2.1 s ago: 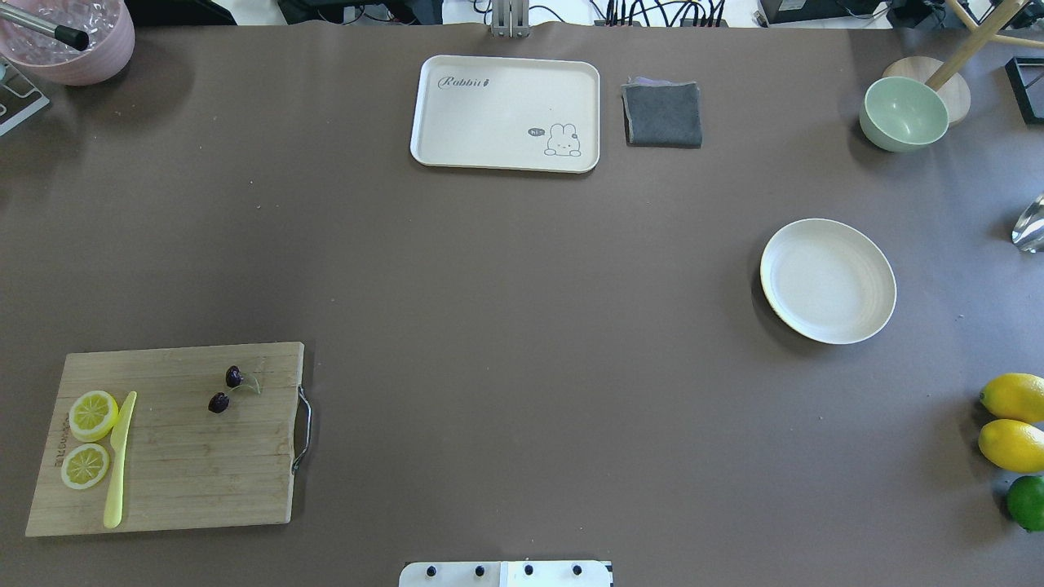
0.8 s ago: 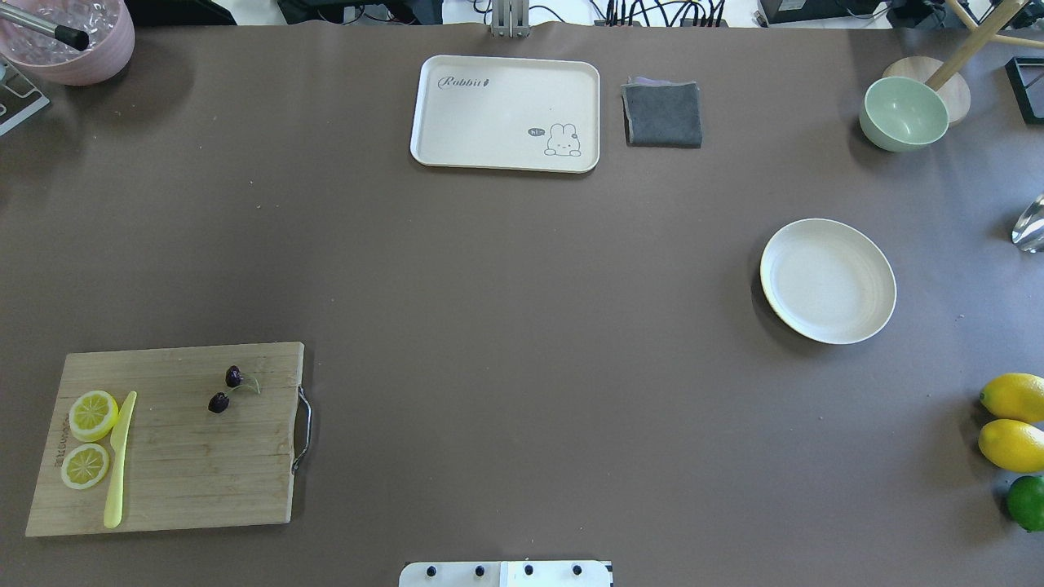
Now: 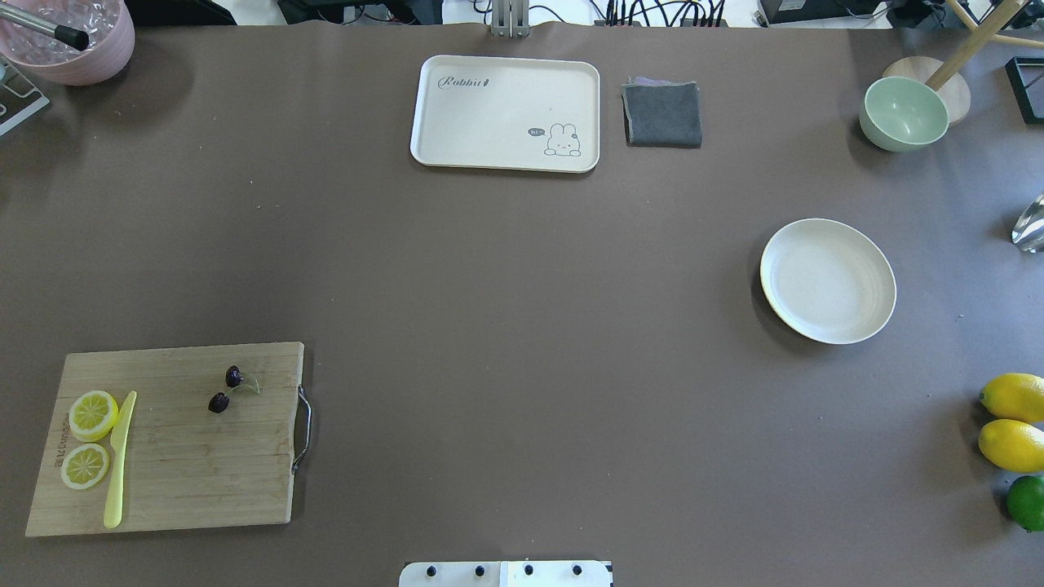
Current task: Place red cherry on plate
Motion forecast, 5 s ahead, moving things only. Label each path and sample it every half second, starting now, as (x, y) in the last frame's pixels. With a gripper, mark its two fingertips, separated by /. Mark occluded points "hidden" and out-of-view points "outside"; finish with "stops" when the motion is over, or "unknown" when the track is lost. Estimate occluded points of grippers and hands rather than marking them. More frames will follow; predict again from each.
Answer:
round white plate: (829, 280) (829, 280) (829, 280) (829, 280) (829, 280) (829, 280) (829, 280) (827, 281) (811, 279) (789, 273) (721, 226)
robot's right gripper: outside outside outside outside (1021, 199)/outside (897, 210)/(948, 205) (850, 245)/(895, 242) (856, 265)/(882, 263) (858, 272)/(867, 271) (836, 252)/(839, 252) (772, 201)/(774, 201)

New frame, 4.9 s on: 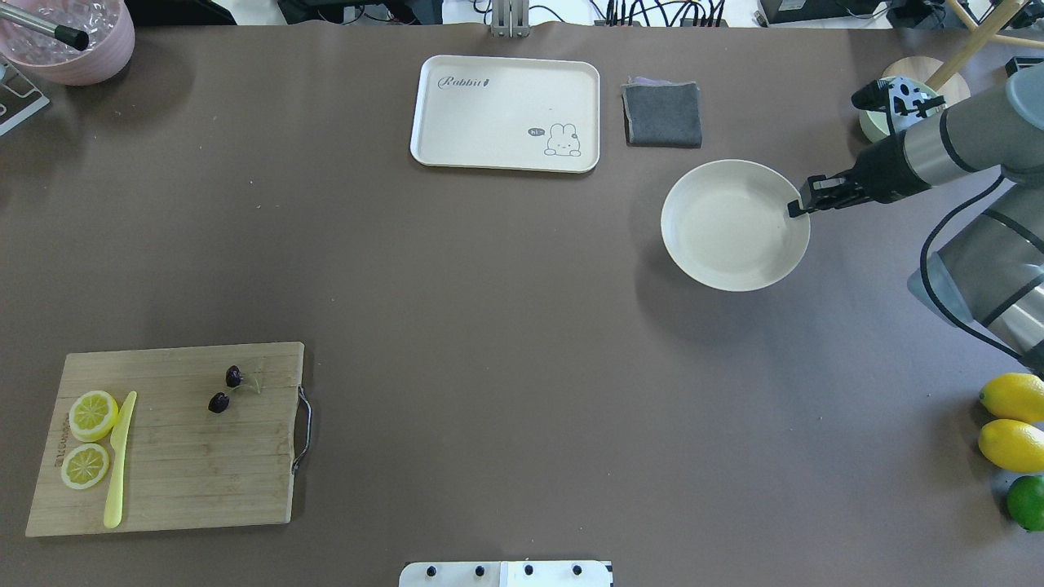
round white plate: (736, 225) (626, 234) (557, 254) (510, 266) (487, 272) (491, 270) stops
robot's left gripper: outside outside outside outside outside (28, 127)/(72, 103) (124, 200)/(173, 180) (168, 276)/(237, 271) (204, 312)/(270, 315) (208, 331)/(268, 336) (204, 355)/(261, 360)
robot's right gripper: (783, 206)/(786, 206) (681, 215)/(684, 215) (583, 265)/(586, 265) (548, 277)/(551, 278) (551, 258)/(554, 258) (539, 247)/(577, 255) (557, 228)/(612, 240) (615, 204)/(672, 215) (636, 194)/(693, 207) (640, 189)/(698, 203) (642, 187)/(699, 200)

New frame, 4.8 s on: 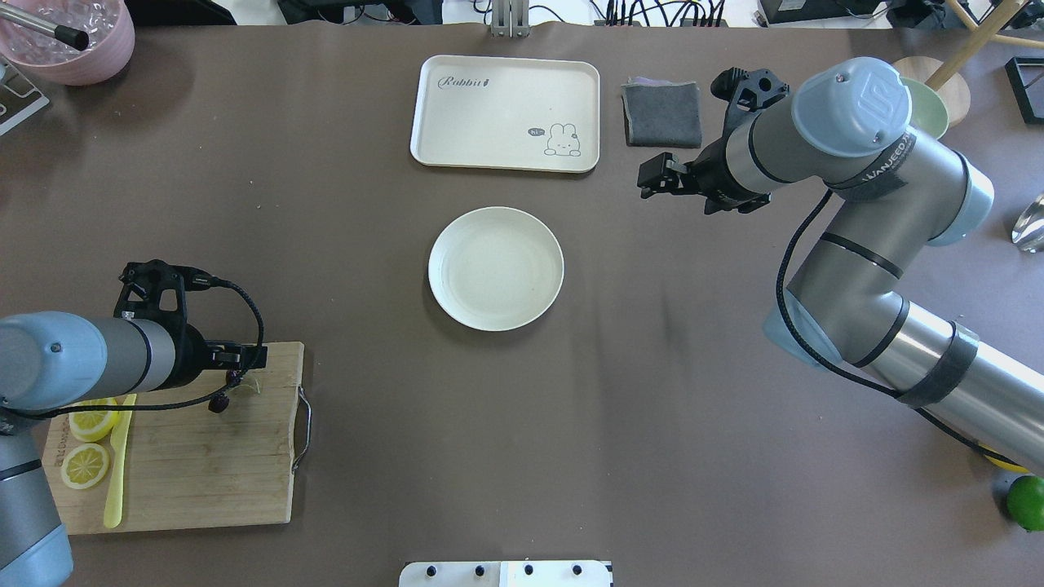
pair of dark red cherries: (230, 388) (230, 388) (230, 388) (258, 365) (311, 322) (364, 279) (440, 258) (478, 266) (499, 274) stops
robot's left gripper: (203, 348)/(262, 353) (209, 364)/(260, 370) (216, 368)/(256, 373) (234, 367)/(244, 369) (246, 332)/(252, 332) (348, 259)/(354, 260) (431, 237)/(437, 237) (486, 253)/(491, 252) (491, 256)/(505, 254) (460, 245)/(518, 236) (393, 193)/(452, 189)
robot's right gripper: (642, 188)/(699, 202) (642, 185)/(700, 199) (643, 184)/(700, 198) (642, 182)/(699, 197) (638, 181)/(696, 196) (638, 182)/(695, 197) (638, 182)/(696, 198) (639, 181)/(697, 196) (642, 181)/(700, 196) (645, 176)/(703, 192) (694, 155)/(756, 168)

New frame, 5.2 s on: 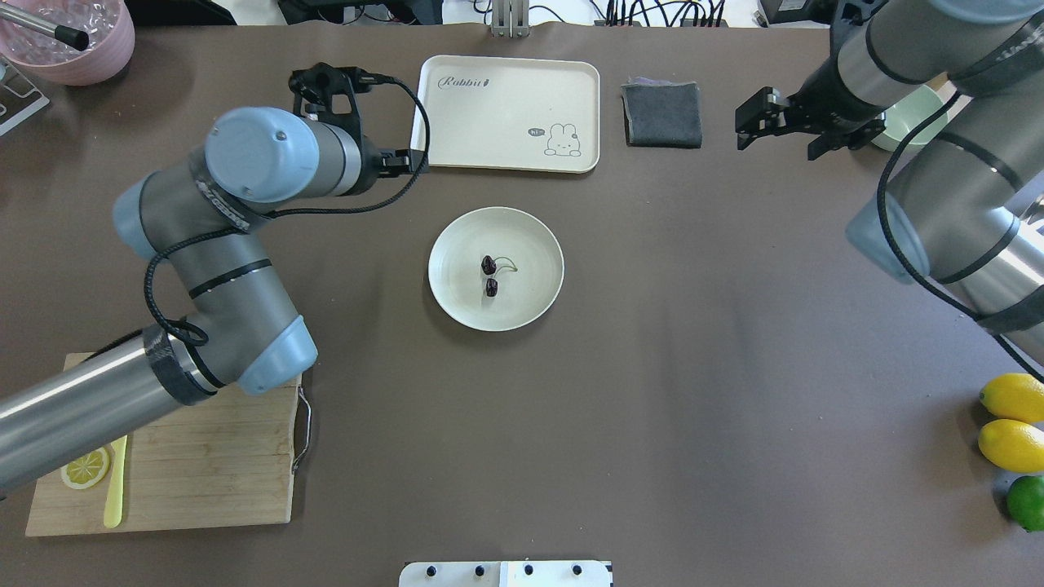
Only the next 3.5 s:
robot's left gripper: (354, 167)/(414, 164) (283, 121)/(344, 117) (179, 123)/(241, 127) outside/(13, 125) outside outside outside outside
robot's right gripper: (735, 141)/(799, 150) (872, 132)/(940, 124) (1036, 185)/outside outside outside outside outside outside

